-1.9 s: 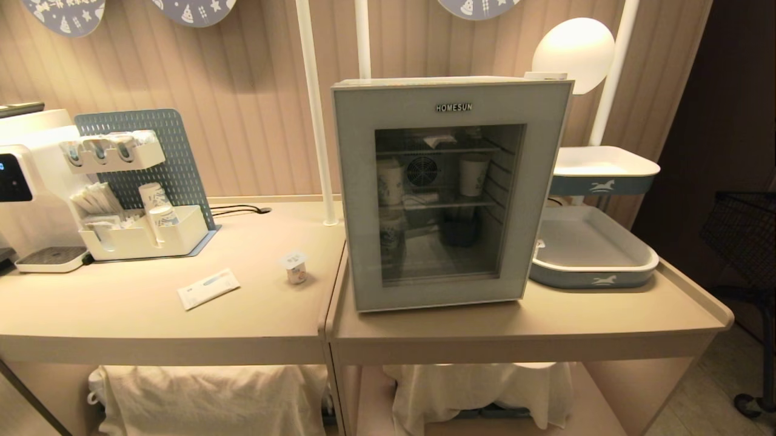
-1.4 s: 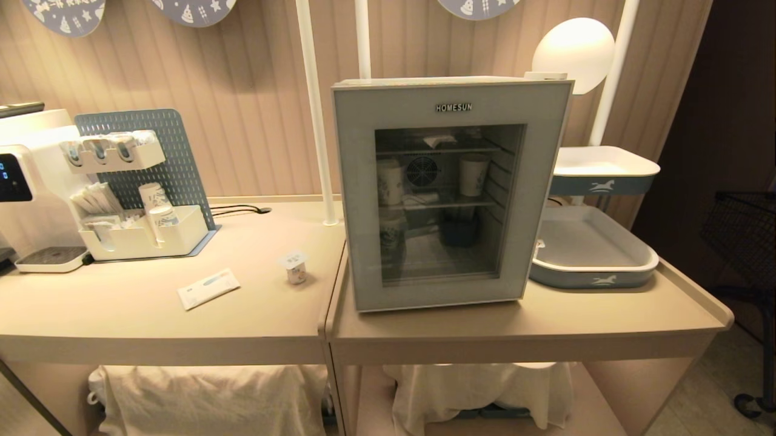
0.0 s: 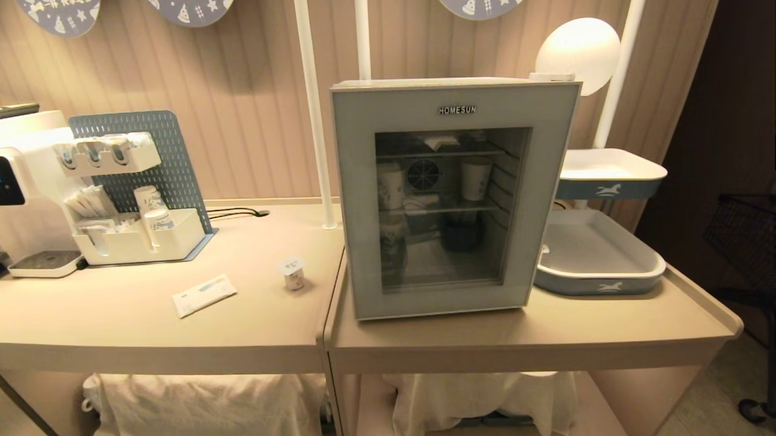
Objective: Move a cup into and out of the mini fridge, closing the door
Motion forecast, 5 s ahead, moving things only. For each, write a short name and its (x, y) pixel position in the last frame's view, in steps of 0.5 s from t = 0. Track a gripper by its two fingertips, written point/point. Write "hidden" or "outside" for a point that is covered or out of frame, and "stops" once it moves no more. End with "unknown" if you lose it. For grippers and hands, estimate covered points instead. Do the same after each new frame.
robot's left gripper: outside outside outside (84, 112)/(86, 111) (233, 214)/(237, 212) (268, 227)/(286, 226) (321, 232)/(334, 244) (335, 237)/(350, 252) (333, 231)/(352, 247) (339, 236)/(357, 252) (345, 240)/(361, 257)

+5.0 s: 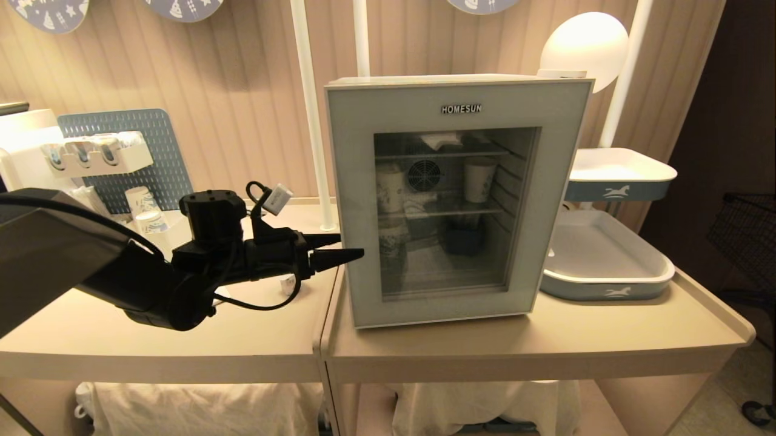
mini fridge glass door: (452, 205) (455, 211) (462, 223) (469, 230) (469, 230) (469, 230) (508, 243) (549, 256) (589, 265) (623, 258) (657, 252)
robot's left gripper: (345, 240)/(361, 257) (348, 254)/(362, 275) (356, 267)/(367, 300) (325, 283)/(331, 327) (290, 252)/(298, 263) (346, 250)/(347, 250) (390, 277)/(391, 278) (430, 303)/(431, 304) (532, 343)/(534, 345) outside (514, 348)/(518, 350)

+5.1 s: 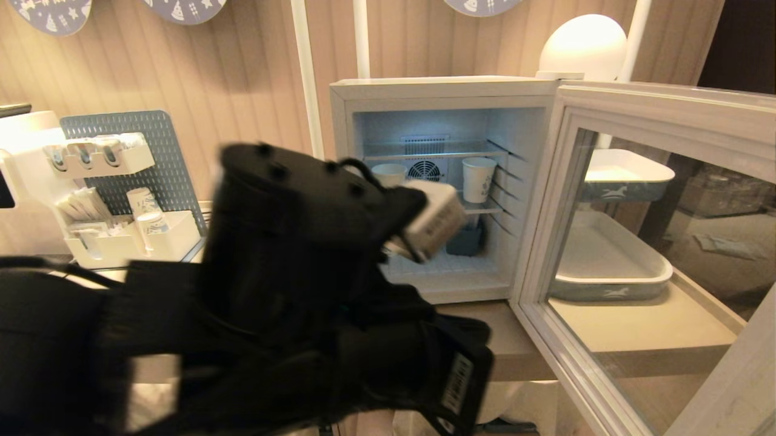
mini fridge glass door: (662, 251) (662, 251) (662, 251) (661, 250) (654, 246) (626, 232) (652, 230) (702, 229) (737, 231) (746, 236) (754, 241)
small white sealed cup: hidden (290, 279) (290, 279) (290, 278) (291, 275) (301, 261) (319, 260) (355, 259) (392, 258) (423, 257) (454, 256)
robot's left gripper: (476, 319)/(479, 320) outside outside outside stops

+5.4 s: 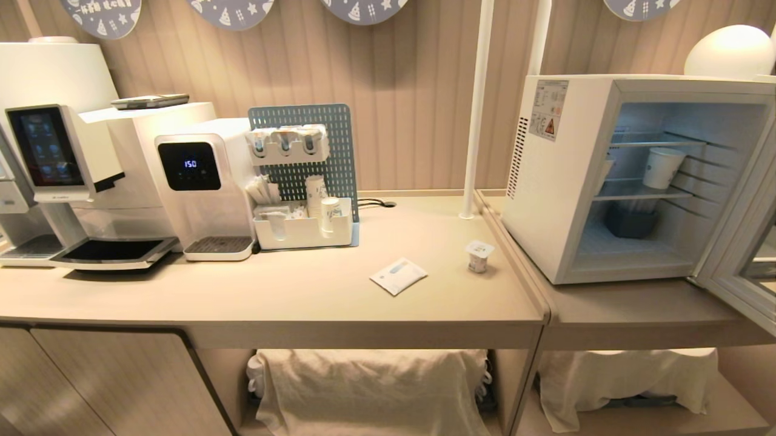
mini fridge glass door: (761, 245) (765, 260) (768, 269) stops
small white sealed cup: (479, 256) (485, 267) (489, 274) (489, 274) (489, 274) (489, 274) (489, 274) (489, 274) (489, 274) (488, 274) (515, 265)
robot's right gripper: outside outside outside (673, 283)/(695, 270) (539, 300)/(565, 283) (504, 302)/(536, 289) (484, 293)/(522, 283) (473, 279)/(513, 272) (461, 275)/(500, 269) (469, 271)/(491, 268) (479, 270)/(497, 267)

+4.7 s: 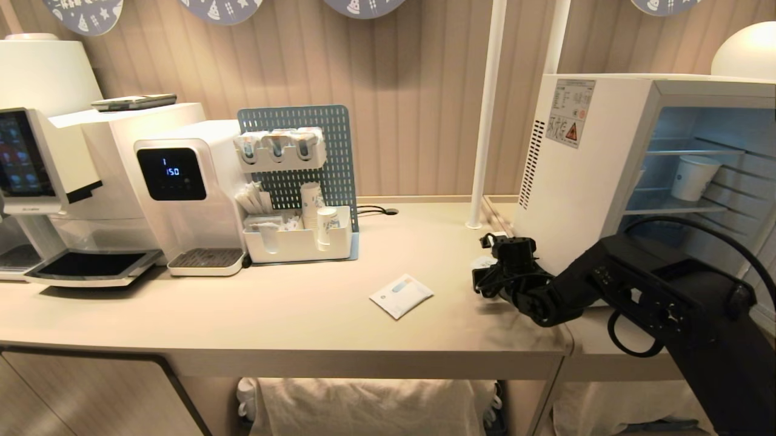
mini fridge glass door: (768, 269) (768, 269) (768, 269) (768, 269) (768, 269) (766, 267) (763, 262) (757, 255) (747, 251) (749, 257) (754, 264)
small white sealed cup: (487, 274) (560, 251) (658, 222) hidden hidden hidden hidden hidden hidden hidden hidden
robot's right gripper: (473, 271)/(490, 268) (491, 262)/(511, 259) (626, 207)/(664, 207) outside outside outside stops

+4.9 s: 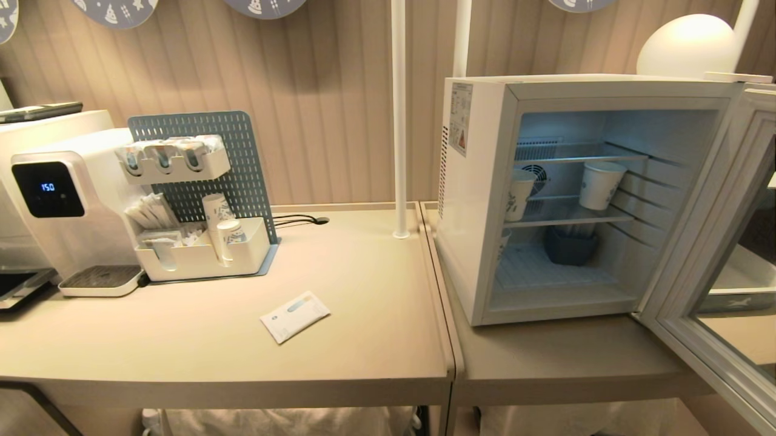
small white sealed cup: hidden hidden (758, 315) (613, 288) (564, 274) (548, 271) (538, 265) stops
robot's right gripper: outside outside (718, 308)/(747, 297) (582, 283)/(604, 278) (543, 272)/(563, 269) (529, 268)/(549, 267) (520, 266)/(537, 264) (519, 265)/(535, 264) (523, 268)/(539, 267) (522, 268)/(545, 266) (517, 272)/(553, 269)

